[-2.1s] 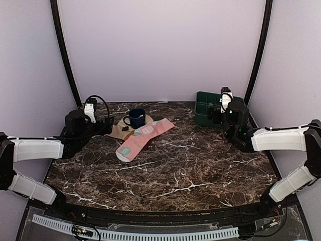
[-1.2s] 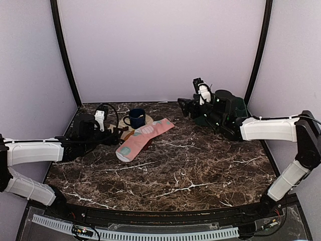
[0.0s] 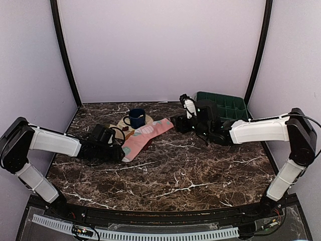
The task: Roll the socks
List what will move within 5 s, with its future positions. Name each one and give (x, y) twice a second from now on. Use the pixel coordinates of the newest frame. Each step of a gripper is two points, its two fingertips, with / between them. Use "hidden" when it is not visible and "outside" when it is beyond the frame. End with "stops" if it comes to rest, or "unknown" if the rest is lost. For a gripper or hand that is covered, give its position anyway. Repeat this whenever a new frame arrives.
pink patterned sock: (143, 138) (144, 137) (147, 134) (156, 146) (164, 160) (168, 168) (165, 168) (163, 167) (162, 163) (166, 159) (168, 160)
robot's left gripper: (116, 156)/(125, 154) (120, 156)/(120, 156) (129, 143)/(129, 143) (143, 148)/(144, 148) (155, 163)/(155, 163) (142, 170)/(142, 171) (140, 167)/(140, 167) (136, 166)/(136, 167) (129, 164)/(130, 165) (134, 159)/(138, 160) (133, 162)/(142, 165)
robot's right gripper: (171, 119)/(183, 116) (170, 120)/(183, 117) (172, 122)/(185, 119) (179, 127)/(192, 125) (189, 138)/(201, 139) (189, 151)/(202, 152) (190, 154)/(203, 156) (193, 154)/(198, 155) (196, 155)/(196, 155) (209, 148)/(209, 148) (203, 147)/(203, 147)

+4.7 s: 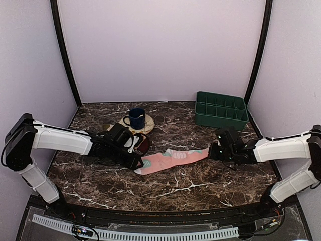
pink patterned sock: (170, 160) (167, 160) (156, 162) (151, 163) stops
robot's left gripper: (137, 163)/(143, 165) (130, 162)/(138, 165) (120, 167)/(126, 168) (118, 165)/(124, 165) (119, 164)/(125, 165) (118, 161)/(125, 161) (123, 144)/(131, 145) (147, 151)/(150, 151) (145, 163)/(145, 163) (136, 168)/(136, 168) (133, 169)/(133, 169)
robot's right gripper: (210, 150)/(210, 150) (185, 143)/(185, 143) (149, 147)/(149, 147) (139, 158)/(139, 158) (136, 165)/(136, 165) (131, 170)/(137, 167) (139, 162)/(146, 158) (161, 153)/(163, 152) (156, 155)/(157, 154) (155, 158)/(156, 158) (158, 156)/(158, 156)

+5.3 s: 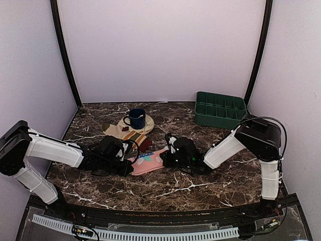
pink patterned sock: (149, 162) (157, 159) (159, 159) (160, 159) (159, 163) (157, 169) (154, 172) stops
robot's left gripper: (132, 169)/(132, 169) (130, 171)/(130, 171) (132, 165)/(132, 165) (143, 172)/(143, 172) (145, 174)/(145, 174) (141, 170)/(142, 170) (136, 166)/(136, 166) (123, 161)/(131, 163) stops
robot's right gripper: (161, 155)/(161, 155) (169, 153)/(173, 153) (171, 144)/(176, 143) (175, 137)/(179, 136) (177, 155)/(180, 154) (173, 171)/(176, 170) (163, 183)/(167, 181) (162, 184)/(169, 175) (158, 199)/(161, 189) (158, 198)/(159, 189) (161, 198)/(161, 192)

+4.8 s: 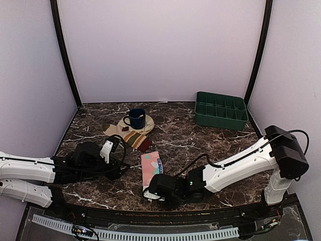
pink patterned sock: (152, 173) (152, 172) (152, 170) (150, 167) (150, 167) (151, 167) (151, 167) (149, 166) (147, 166) stops
robot's left gripper: (122, 163)/(130, 166) (123, 162)/(130, 165) (126, 163)/(133, 167) (132, 168)/(138, 173) (139, 175)/(145, 182) (143, 174)/(148, 182) (146, 176)/(151, 183) (147, 174)/(151, 182) (146, 172)/(150, 181) (143, 171)/(148, 179) (145, 175)/(147, 178)
robot's right gripper: (159, 198)/(160, 190) (162, 194)/(162, 191) (161, 189)/(161, 189) (155, 182)/(155, 182) (155, 182)/(155, 182) (155, 180)/(155, 180) (158, 183)/(158, 183) (153, 179)/(153, 179) (148, 178)/(148, 178) stops

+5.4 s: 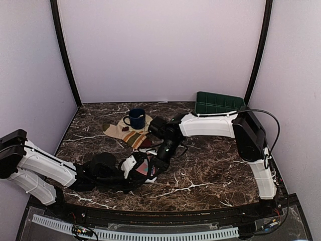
pink patterned sock: (145, 166) (143, 166) (141, 166) (141, 166) (140, 166) (139, 166) (139, 166) (139, 165) (138, 165) stops
robot's left gripper: (146, 177)/(146, 178) (144, 177)/(144, 177) (142, 178)/(142, 178) (143, 179)/(144, 180) (140, 180)/(140, 181) (138, 180)/(138, 180) (138, 179)/(138, 179) (138, 179)/(138, 179) (138, 179)/(138, 179) (138, 179)/(138, 179) (130, 174)/(136, 176)
robot's right gripper: (149, 179)/(149, 179) (149, 178)/(150, 176) (149, 169)/(152, 166) (157, 166)/(160, 163) (155, 174)/(158, 168) (150, 180)/(153, 171) (145, 191)/(146, 181) (141, 188)/(141, 179) (141, 187)/(140, 179) (141, 182)/(141, 178) (140, 180)/(140, 179)

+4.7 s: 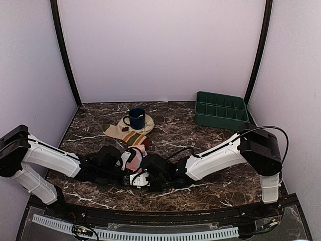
pink patterned sock: (135, 164) (136, 164) (137, 165) (139, 167) (142, 167) (142, 167) (143, 167) (143, 167) (143, 167) (145, 166) (146, 165)
robot's left gripper: (138, 179)/(138, 179) (126, 169)/(133, 171) (123, 170)/(130, 172) (126, 170)/(132, 172) (132, 172)/(137, 175) (137, 174)/(140, 178) (140, 177)/(143, 180) (141, 177)/(143, 180) (141, 177)/(143, 178) (143, 175)/(144, 175) (145, 175)/(146, 175)
robot's right gripper: (141, 180)/(141, 178) (140, 180)/(140, 179) (140, 179)/(140, 179) (144, 179)/(144, 178) (147, 179)/(148, 179) (148, 179)/(148, 179) (148, 179)/(148, 179) (149, 179)/(149, 179) (149, 179)/(149, 179) (148, 177)/(151, 177) (152, 173)/(156, 171)

